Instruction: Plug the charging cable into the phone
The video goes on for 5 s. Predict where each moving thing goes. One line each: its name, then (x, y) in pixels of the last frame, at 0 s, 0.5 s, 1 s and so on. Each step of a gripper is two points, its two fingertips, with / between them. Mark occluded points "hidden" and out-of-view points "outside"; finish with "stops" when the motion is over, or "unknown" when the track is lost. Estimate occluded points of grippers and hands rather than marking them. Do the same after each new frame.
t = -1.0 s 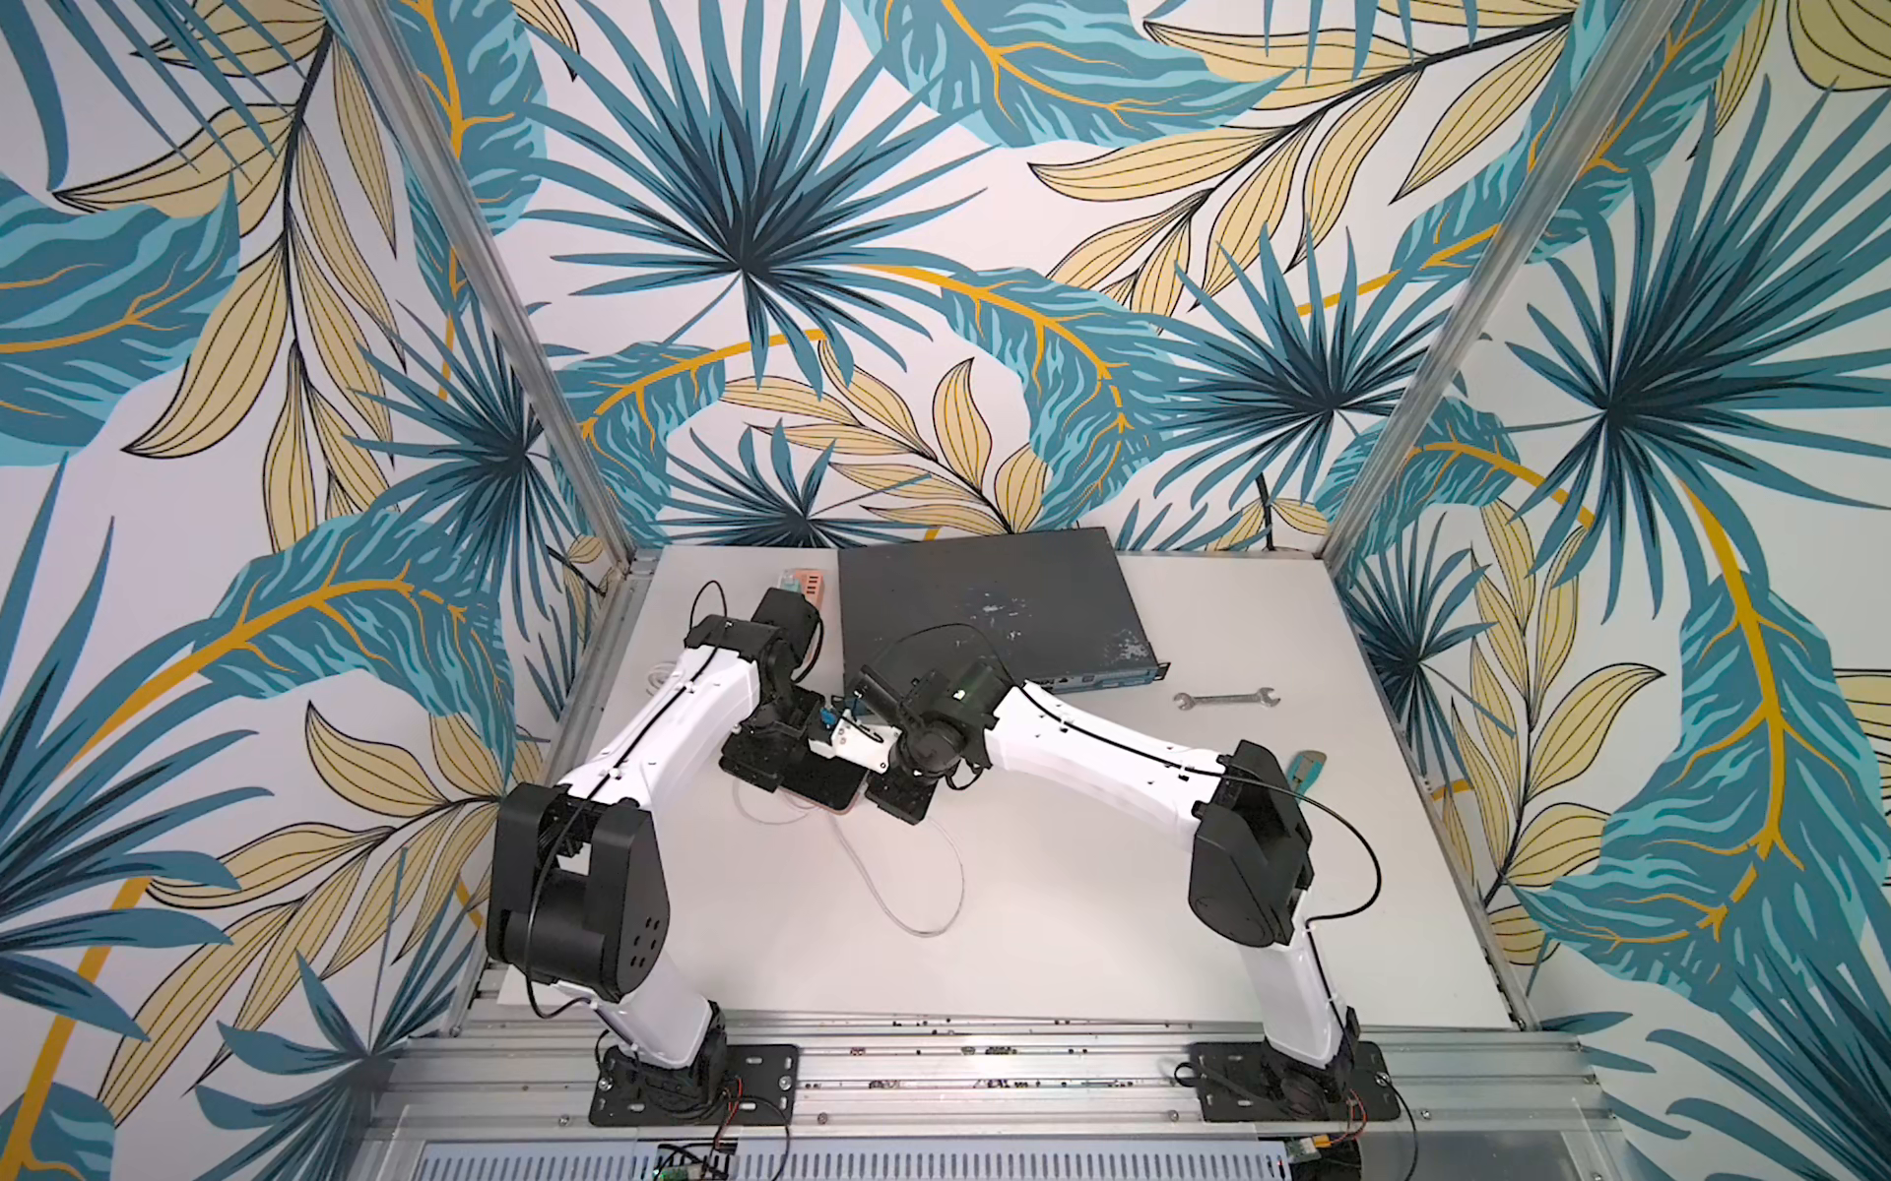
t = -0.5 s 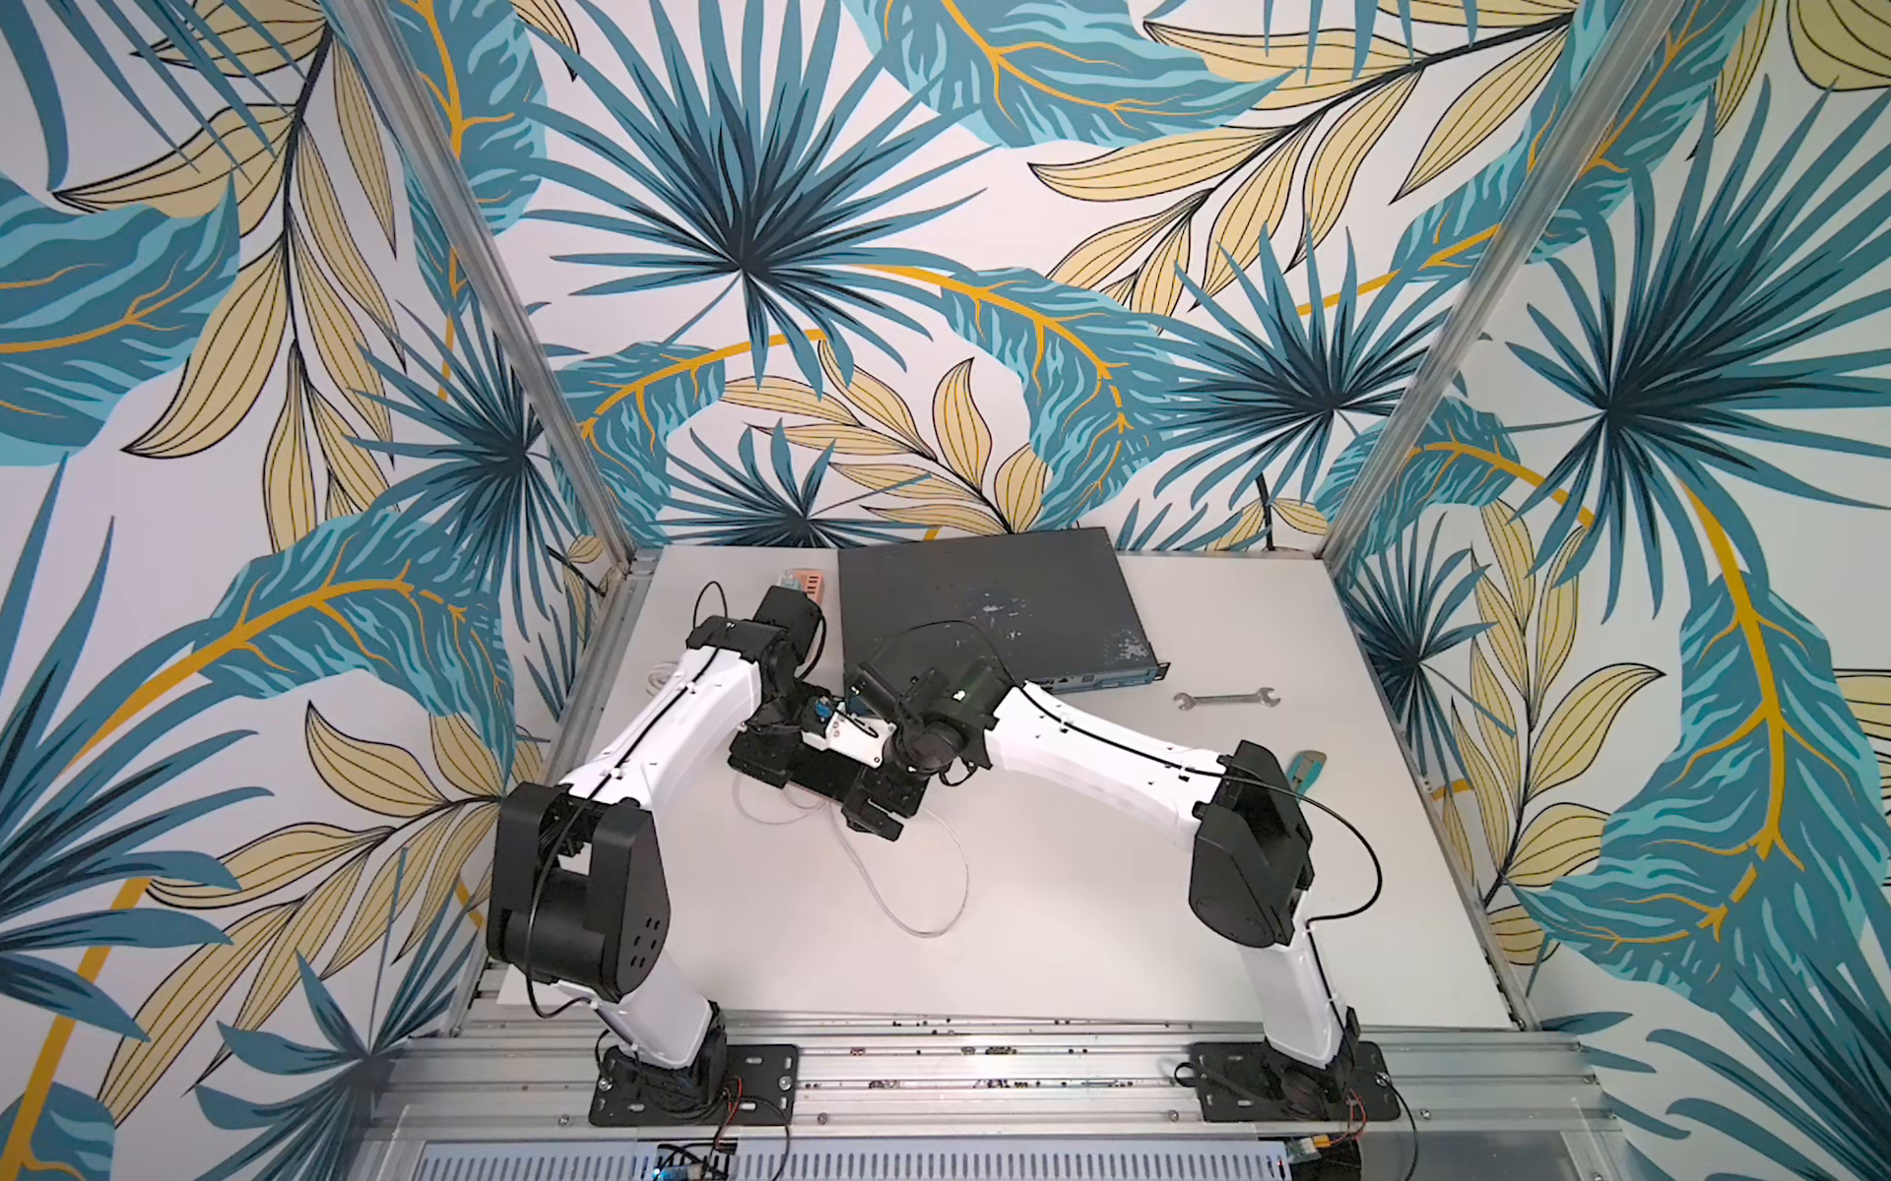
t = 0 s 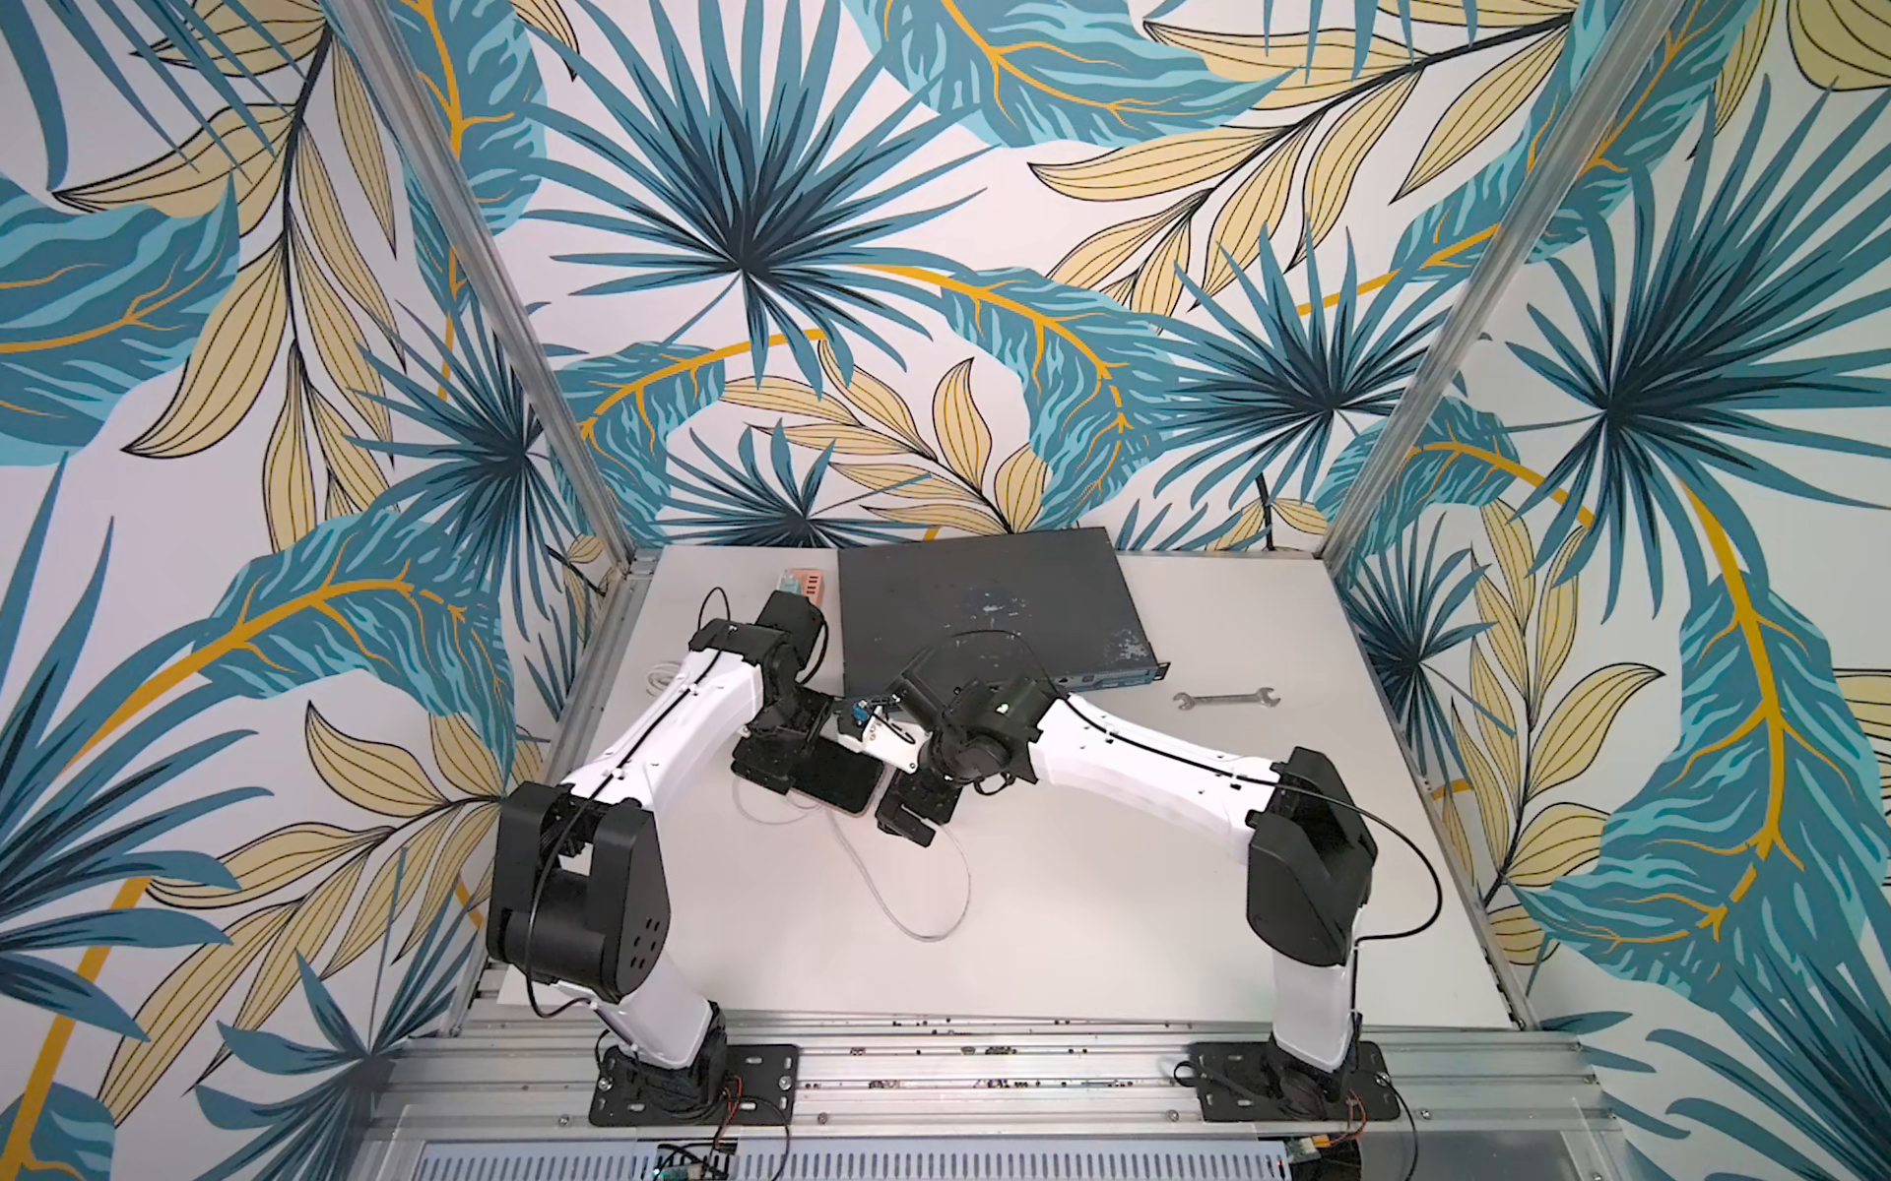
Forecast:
black smartphone: (830, 771) (830, 768) (841, 743) (919, 733) (971, 739) (1005, 757) (1014, 769) (1017, 783) stops
robot's left gripper: (783, 787)/(813, 734) (781, 777)/(818, 728) (797, 735)/(844, 695) (886, 707)/(943, 689) (948, 713)/(1005, 708) (981, 735)/(1036, 733) (991, 749)/(1045, 747) (994, 763)/(1048, 762) (989, 767)/(1059, 768) (980, 754)/(1051, 756) (933, 689)/(1011, 696)
robot's right gripper: (883, 826)/(916, 757) (921, 779)/(958, 717) (975, 710)/(1019, 676) (1042, 695)/(1091, 685) (1061, 700)/(1111, 696) (1095, 709)/(1146, 710) (1111, 723)/(1162, 726) (1110, 728)/(1158, 733) (1115, 722)/(1163, 728) (1117, 722)/(1164, 726) (1136, 699)/(1184, 704)

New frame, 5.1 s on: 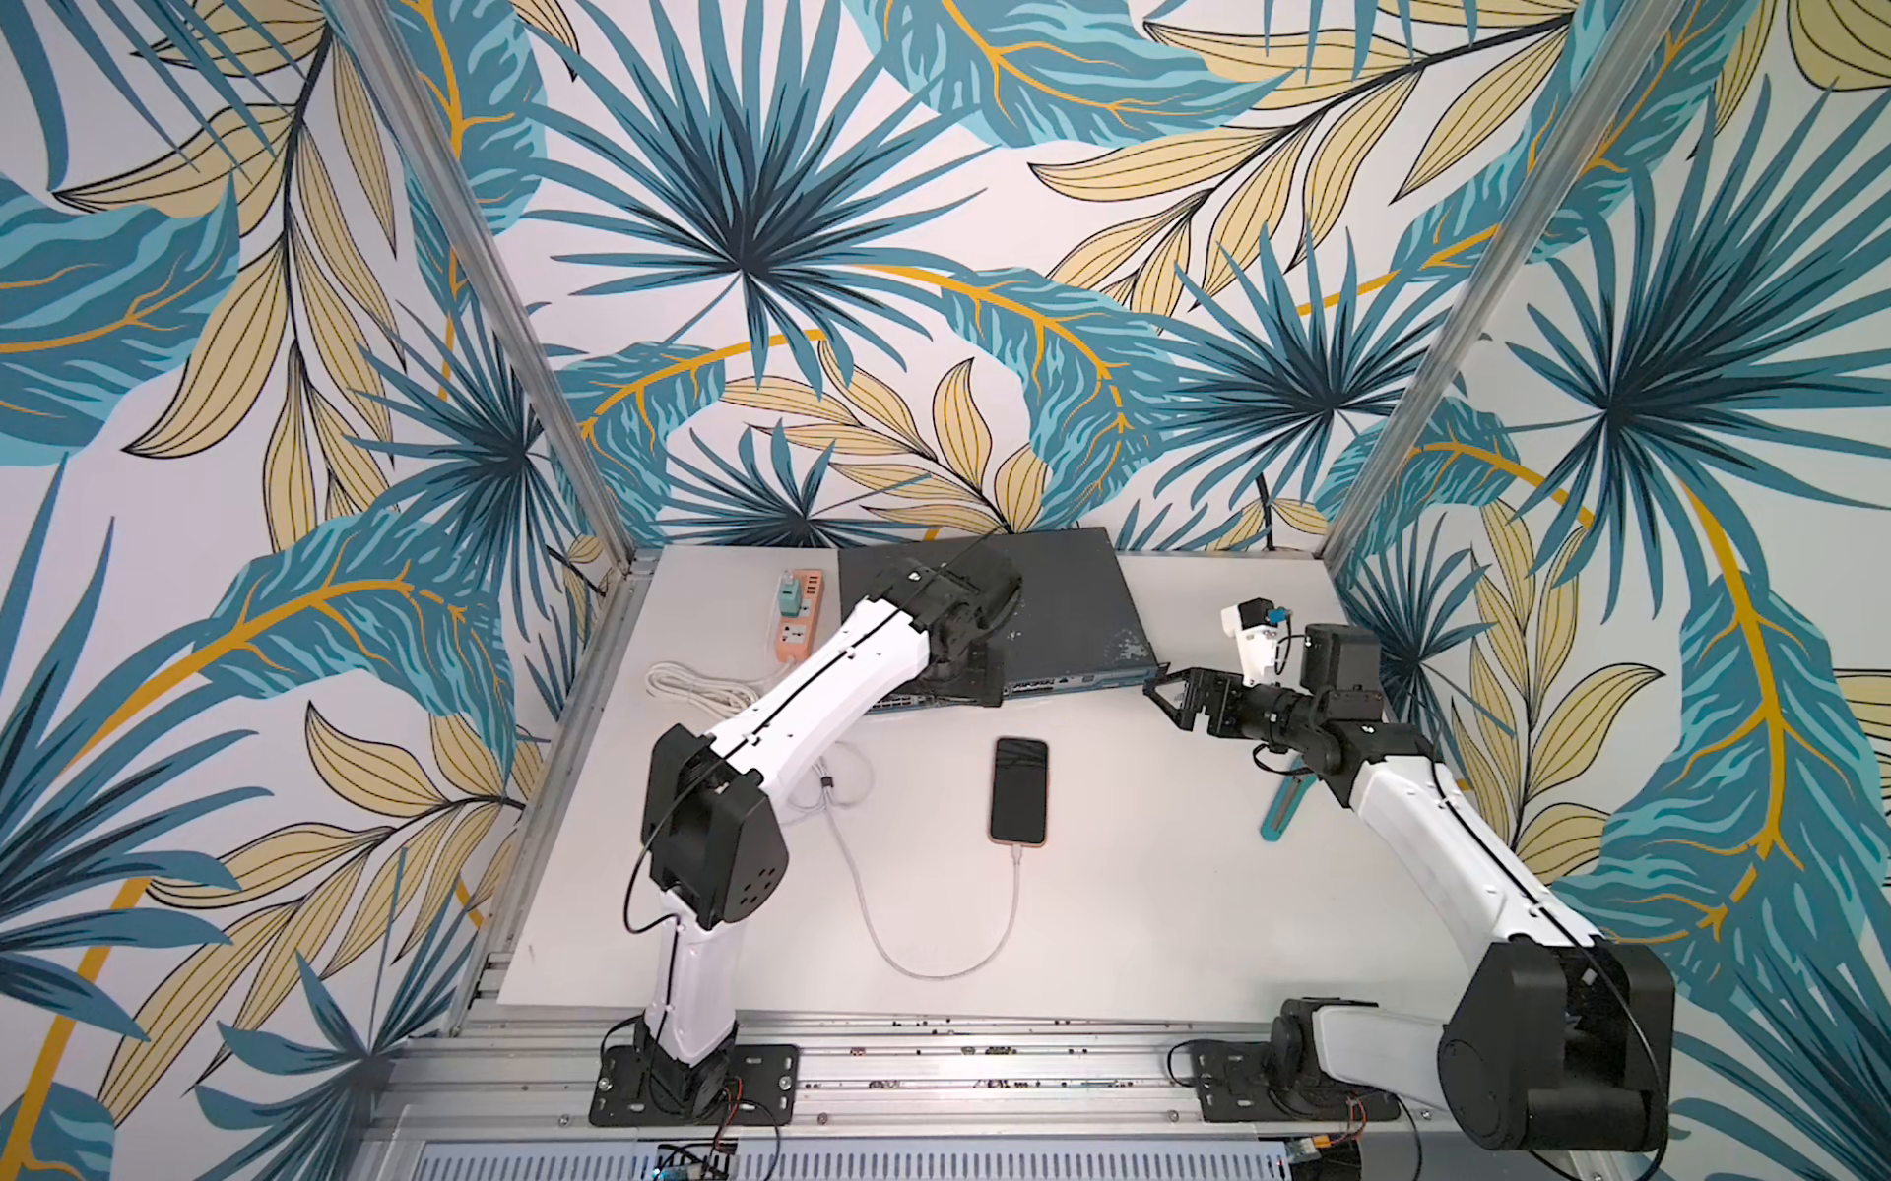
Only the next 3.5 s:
robot's left gripper: (897, 688)/(976, 692) (752, 686)/(833, 670) (705, 703)/(784, 684) (684, 693)/(764, 684) (683, 704)/(759, 698) (714, 717)/(786, 721) (718, 701)/(791, 707) (717, 701)/(791, 707)
robot's right gripper: (1146, 686)/(1195, 692) (1223, 660)/(1279, 678) (1262, 672)/(1329, 692) (1273, 693)/(1344, 713) (1280, 693)/(1353, 714) (1250, 699)/(1325, 711) stops

